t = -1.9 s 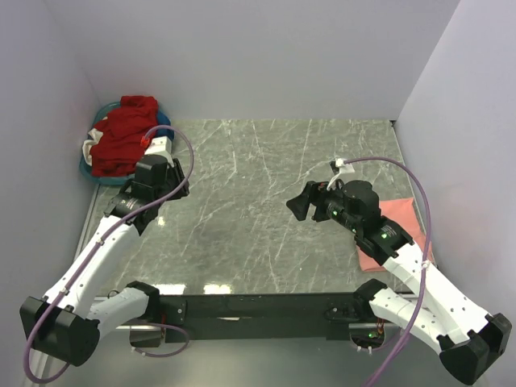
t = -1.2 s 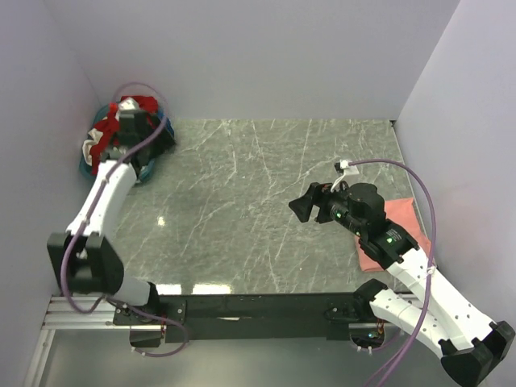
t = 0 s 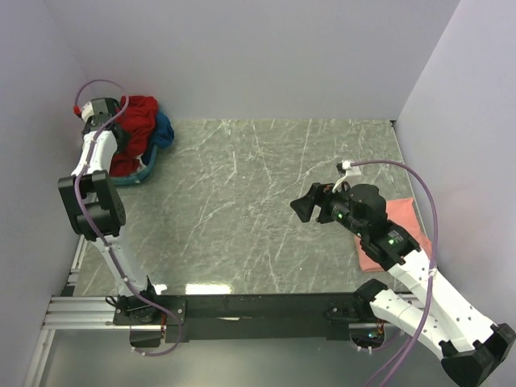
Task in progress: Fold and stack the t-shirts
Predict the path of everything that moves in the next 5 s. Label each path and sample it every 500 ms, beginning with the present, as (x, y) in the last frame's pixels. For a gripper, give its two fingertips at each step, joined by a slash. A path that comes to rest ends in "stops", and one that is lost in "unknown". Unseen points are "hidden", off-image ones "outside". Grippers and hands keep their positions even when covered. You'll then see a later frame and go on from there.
red t-shirt: (127, 135) (127, 121) (150, 118) (209, 139) (224, 173) (230, 186) (230, 186) (230, 186) (236, 183) (237, 176) (245, 158)
robot's left gripper: (122, 145)/(122, 145) (108, 107)/(108, 107) (129, 66)/(129, 66) (179, 80)/(179, 80) (190, 169)/(202, 159) (197, 201)/(207, 194) (198, 206)/(208, 199) (194, 216)/(206, 207) (194, 203)/(198, 200) (190, 174)/(190, 174) (170, 135)/(170, 135)
robot's right gripper: (292, 202)/(312, 199) (291, 202)/(312, 200) (291, 203)/(311, 200) (291, 202)/(312, 200) (288, 205)/(309, 203) (273, 205)/(292, 206) (262, 197)/(277, 198) (268, 196)/(268, 196) (270, 189)/(270, 189) (293, 161)/(293, 161) (336, 139)/(336, 139)

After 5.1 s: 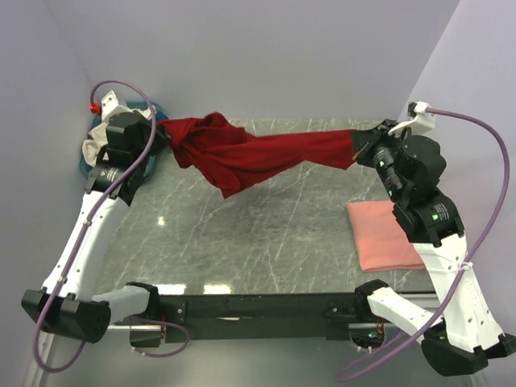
red t-shirt: (248, 152) (254, 171) (266, 191) (266, 191) (262, 190) (257, 188) (258, 198) (258, 198) (259, 197) (261, 195) (260, 187)
robot's left gripper: (163, 128)/(163, 128) (168, 157)/(174, 149) (203, 202)/(212, 196) (214, 223)/(227, 218) (213, 201)/(213, 201) (176, 178)/(177, 178) (191, 194)/(203, 187) (188, 231)/(198, 223) (193, 235)/(205, 228) (199, 226)/(199, 226) (159, 165)/(159, 165)
robot's right gripper: (351, 131)/(351, 131) (348, 147)/(348, 147) (337, 162)/(337, 162) (336, 160)/(336, 160) (338, 159)/(338, 159) (346, 156)/(346, 156) (326, 173)/(326, 173) (326, 175)/(326, 175) (325, 174)/(325, 174) (325, 175)/(325, 175) (334, 168)/(334, 168)

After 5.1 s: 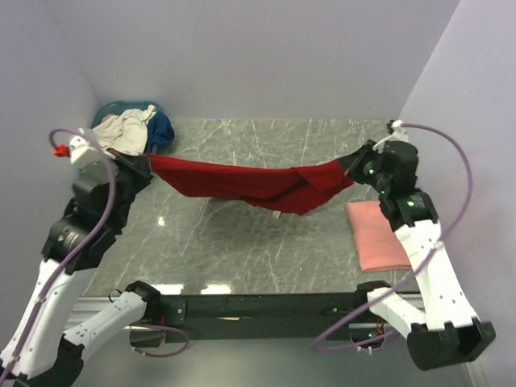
red t-shirt: (260, 184) (255, 184) (255, 142) (256, 88) (258, 120) (253, 168) (252, 170) (252, 170) (252, 171) (252, 175) (250, 185)
robot's left gripper: (147, 156)/(147, 156) (101, 133)/(101, 133) (136, 80)/(136, 80) (129, 24)/(129, 24) (156, 133)/(156, 133) (171, 208)/(171, 208) (166, 205)/(167, 204) (166, 205)/(166, 204) (166, 207)/(166, 206) (161, 208)/(161, 207) (154, 216)/(155, 215)
robot's right gripper: (340, 159)/(340, 159) (396, 134)/(396, 134) (361, 83)/(361, 83) (369, 16)/(369, 16) (332, 141)/(332, 141) (319, 205)/(325, 211) (330, 222)/(337, 229) (332, 230)/(339, 236) (331, 235)/(331, 235) (336, 233)/(336, 233) (342, 242)/(342, 242)

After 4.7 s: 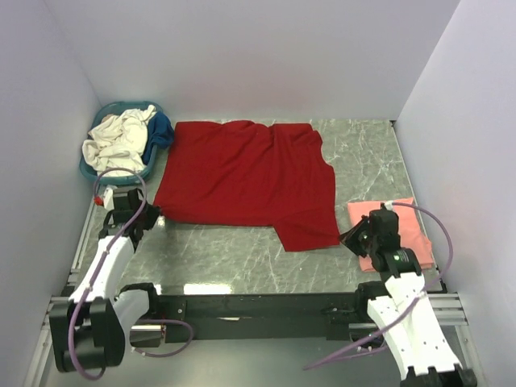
red t-shirt: (251, 180) (250, 190) (249, 192) (247, 186) (245, 179) (245, 176) stops
robot's left gripper: (158, 210)/(158, 210) (152, 221)/(152, 221) (154, 224)/(154, 224) (156, 206)/(157, 204) (162, 198)/(163, 196) (162, 192)/(163, 191) (164, 189)/(164, 188) (166, 186)/(166, 185) (167, 186)/(168, 184) (164, 179)/(170, 169) (169, 194)/(175, 186)
robot's right gripper: (340, 237)/(340, 237) (343, 244)/(343, 244) (334, 246)/(334, 246) (333, 209)/(333, 209) (328, 186)/(328, 186) (334, 178)/(334, 178) (340, 176)/(340, 176) (335, 171)/(335, 171) (328, 156)/(328, 156) (326, 157)/(328, 159) (305, 169)/(311, 173)

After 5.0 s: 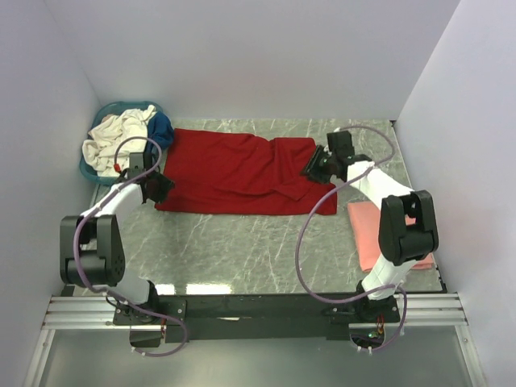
robot's left gripper: (168, 195)/(173, 187) (166, 197)/(171, 189) (165, 199)/(170, 191) (165, 203)/(170, 195) (166, 214)/(171, 204) (164, 219)/(170, 209) (160, 217)/(165, 207) (162, 207)/(164, 203) (161, 206)/(161, 206) stops
robot's right gripper: (301, 174)/(307, 178) (299, 190)/(305, 193) (293, 191)/(300, 195) (291, 182)/(291, 182) (276, 167)/(281, 169) (274, 150)/(284, 155) (297, 181)/(306, 185) (323, 213)/(331, 219) (327, 212)/(335, 219) (328, 203)/(335, 209) (326, 203)/(334, 210)

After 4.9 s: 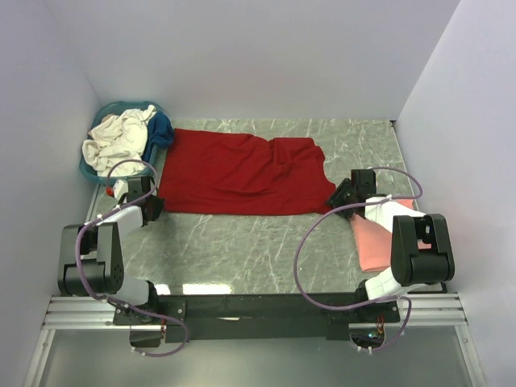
red t-shirt: (244, 173) (245, 171) (246, 162) (249, 159) (254, 139) (260, 112) (258, 109) (257, 161) (254, 187) (255, 196) (255, 197)
robot's left gripper: (160, 207)/(160, 207) (160, 206)/(160, 206) (153, 181)/(153, 181) (116, 121)/(116, 121) (111, 115)/(111, 115) (141, 76)/(141, 76) (147, 94)/(147, 94) (158, 176)/(158, 176) (156, 211)/(156, 211) (146, 236)/(150, 221) (154, 225)/(158, 212)
robot's right gripper: (326, 203)/(334, 210) (330, 210)/(330, 210) (349, 166)/(349, 166) (387, 130)/(387, 130) (399, 122)/(399, 122) (373, 60)/(373, 60) (363, 91)/(363, 91) (347, 170)/(347, 170) (342, 218)/(342, 218) (338, 228)/(350, 241) (325, 215)/(340, 228)

